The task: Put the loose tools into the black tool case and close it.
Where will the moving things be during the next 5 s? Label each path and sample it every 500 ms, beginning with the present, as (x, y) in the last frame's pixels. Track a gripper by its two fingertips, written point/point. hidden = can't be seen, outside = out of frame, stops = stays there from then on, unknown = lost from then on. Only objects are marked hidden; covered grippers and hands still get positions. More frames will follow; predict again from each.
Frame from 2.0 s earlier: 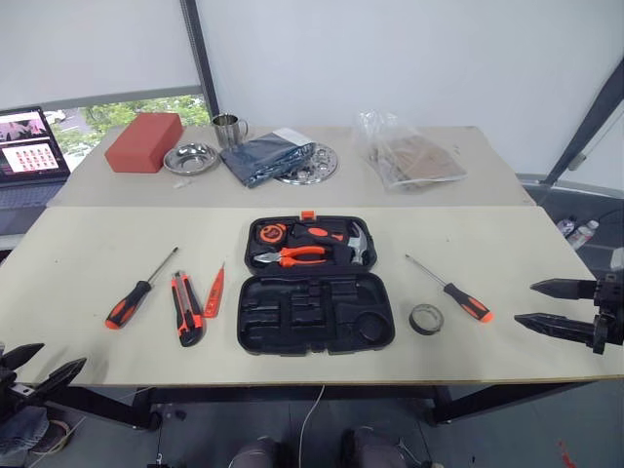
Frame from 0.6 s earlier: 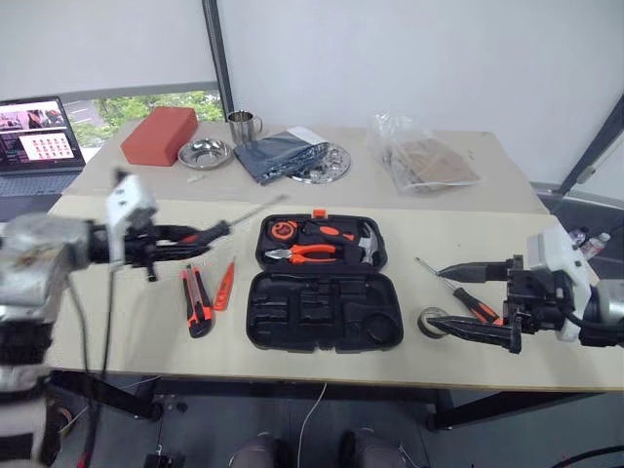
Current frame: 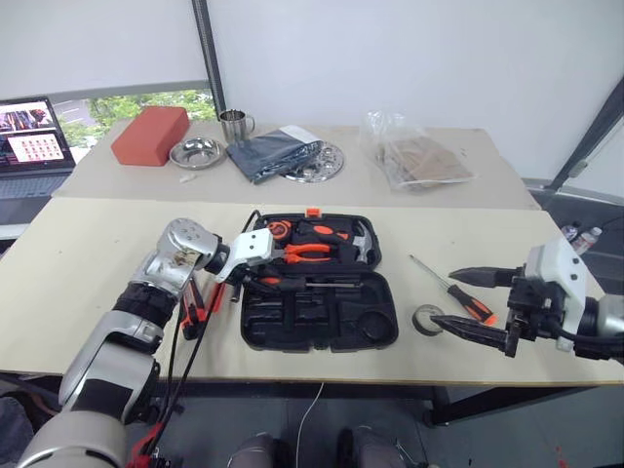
black and orange screwdriver: (459, 294) (465, 296) (466, 297) (464, 297) (437, 284) (387, 257) (343, 292) (337, 293) stops
left gripper: (283, 276)/(281, 292) (294, 263)/(291, 300) (304, 272)/(301, 291) (314, 273)/(311, 289) (299, 264)/(292, 308) (262, 285)/(256, 330) (265, 282)/(259, 325) (265, 278)/(263, 319) (213, 292)/(226, 325) (160, 306)/(188, 331) (170, 308)/(177, 324)
right gripper: (449, 275)/(430, 318) (449, 268)/(429, 310) (453, 269)/(430, 309) (479, 283)/(451, 312) (471, 287)/(446, 304) (402, 259)/(397, 274) (357, 287)/(353, 298) (342, 269)/(335, 290) (335, 264)/(329, 289) (328, 258)/(323, 289) (335, 252)/(325, 292)

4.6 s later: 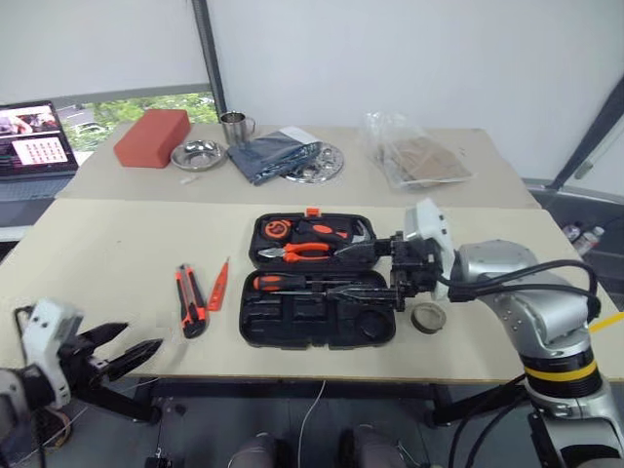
orange voltage tester pen: (219, 288) (217, 289) (215, 290) (206, 289) (256, 298) (287, 303) stops
orange and black utility knife: (191, 302) (190, 304) (188, 305) (152, 302) (154, 299) hidden hidden (159, 294) (160, 295) hidden hidden
left gripper: (129, 325)/(163, 340) (181, 304)/(180, 320) (233, 284)/(198, 300) (225, 275)/(214, 292) (271, 285)/(266, 297) (304, 294)/(298, 306) (305, 290)/(301, 302) (294, 283)/(291, 299) (295, 290)/(293, 296) (276, 287)/(272, 300) (256, 279)/(255, 295)
right gripper: (332, 254)/(327, 292) (336, 252)/(325, 292) (339, 250)/(324, 292) (358, 273)/(347, 323) (378, 293)/(363, 337) (379, 291)/(362, 334) (379, 291)/(361, 332) (379, 289)/(361, 330) (379, 284)/(360, 324) (371, 280)/(353, 319) (372, 287)/(356, 328)

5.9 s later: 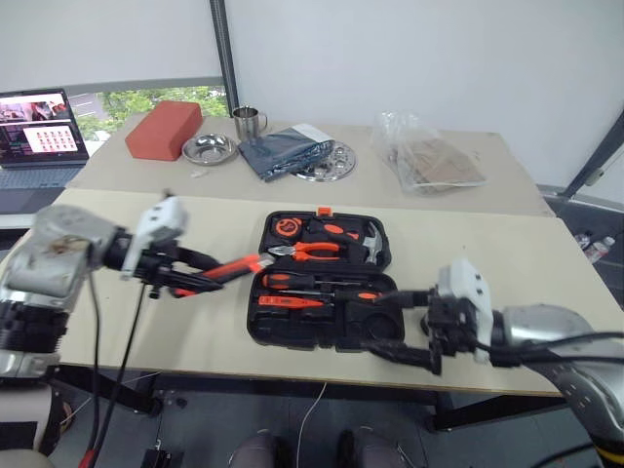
black and orange screwdriver: (305, 283) (300, 282) (304, 281) (304, 281) (303, 280) (305, 280) (305, 280) (306, 280) (305, 280) (300, 287) (294, 299)
black and orange screwdriver: (343, 295) (339, 294) (342, 293) (342, 293) (341, 292) (343, 293) (343, 293) (344, 293) (343, 293) (339, 300) (334, 312)
orange voltage tester pen: (292, 302) (289, 300) (292, 299) (292, 299) (291, 298) (293, 299) (293, 299) (293, 299) (292, 299) (287, 307) (280, 321)
orange and black utility knife: (222, 275) (307, 327) (306, 323) (306, 326) (305, 325) (306, 325) (306, 326) (307, 326) (306, 325) (302, 333) (296, 348)
roll of black tape: (437, 324) (433, 321) (435, 322) (435, 322) (434, 321) (436, 322) (445, 326) (391, 325) (379, 325) (377, 333) (373, 346)
black tool case: (326, 284) (321, 282) (324, 281) (324, 281) (323, 280) (325, 281) (325, 281) (325, 281) (324, 281) (321, 288) (315, 300)
left gripper: (220, 264)/(223, 287) (308, 314)/(306, 340) (311, 307)/(305, 344) (311, 325)/(308, 331) (303, 316)/(300, 322) (293, 268)/(287, 307) (296, 274)/(290, 318) (296, 273)/(289, 317) (253, 272)/(256, 298) (227, 281)/(233, 295) (216, 289)/(222, 302)
right gripper: (374, 299)/(361, 344) (384, 310)/(368, 353) (386, 310)/(368, 351) (388, 303)/(369, 344) (403, 310)/(381, 348) (440, 315)/(413, 344) (438, 323)/(418, 331) (384, 323)/(377, 336) (411, 287)/(405, 294) (423, 283)/(416, 288) (423, 289)/(415, 298)

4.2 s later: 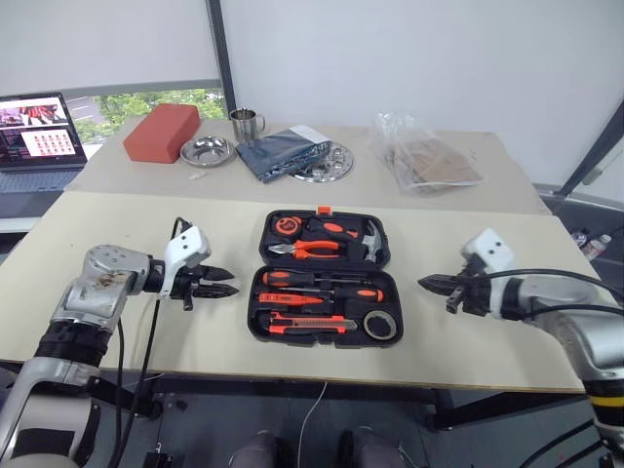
black and orange screwdriver: (304, 280) (298, 292) (291, 303) (294, 307) (296, 304) (296, 293) (300, 284) (292, 301) hidden hidden hidden
black and orange screwdriver: (342, 293) (337, 305) (332, 316) (335, 322) (336, 320) (334, 309) (338, 299) (329, 320) hidden hidden hidden
orange voltage tester pen: (292, 299) (285, 313) (278, 326) (280, 331) (281, 327) (282, 315) (287, 304) (275, 320) (276, 321) (281, 317) hidden
orange and black utility knife: (305, 325) (300, 339) (294, 354) (296, 360) (296, 356) (295, 342) (300, 331) (286, 350) (284, 344) (285, 330) hidden
roll of black tape: (379, 326) (375, 338) (371, 351) (375, 359) (374, 358) (371, 345) (374, 333) (362, 360) (359, 351) (359, 331) hidden
black tool case: (325, 281) (319, 293) (312, 305) (315, 310) (317, 307) (317, 288) (323, 270) (313, 291) (309, 298) (308, 300) (313, 304)
left gripper: (234, 276)/(240, 291) (223, 284)/(229, 297) (212, 292)/(218, 304) (241, 273)/(246, 281) (273, 261)/(270, 266) (263, 251)/(261, 255) (261, 238)/(259, 244) (249, 252)/(249, 261) (240, 264)/(240, 277) (231, 273)/(232, 292) (241, 273)/(250, 283)
right gripper: (423, 279)/(417, 282) (423, 285)/(416, 292) (423, 292)/(414, 302) (395, 269)/(387, 279) (373, 258)/(374, 263) (383, 241)/(383, 247) (394, 231)/(394, 238) (397, 258)/(393, 263) (395, 280)/(391, 289) (392, 297)/(389, 312) (385, 333)/(378, 346)

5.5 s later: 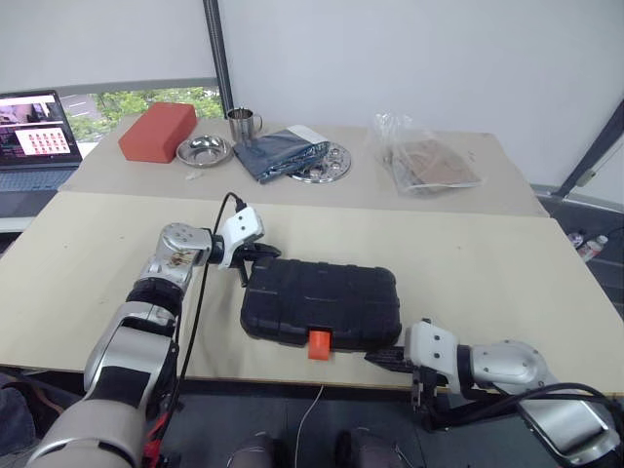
black tool case: (321, 305) (330, 305) (336, 306) (336, 306) (338, 307) (339, 308) (331, 305) (319, 299) stops
left gripper: (281, 251)/(280, 255) (303, 276)/(301, 281) (329, 292)/(327, 297) (340, 297)/(338, 301) (344, 295)/(342, 300) (345, 295)/(343, 300) (345, 293)/(343, 298) (343, 288)/(341, 293) (337, 286)/(335, 292) (332, 284)/(330, 290) (304, 275)/(302, 289)
right gripper: (368, 353)/(365, 358) (377, 333)/(375, 337) (383, 329)/(381, 332) (380, 328)/(378, 333) (393, 327)/(390, 332) (393, 339)/(390, 343) (373, 318)/(371, 323) (366, 292)/(364, 298) (369, 299)/(365, 305) (371, 306)/(365, 313) (392, 306)/(383, 320)

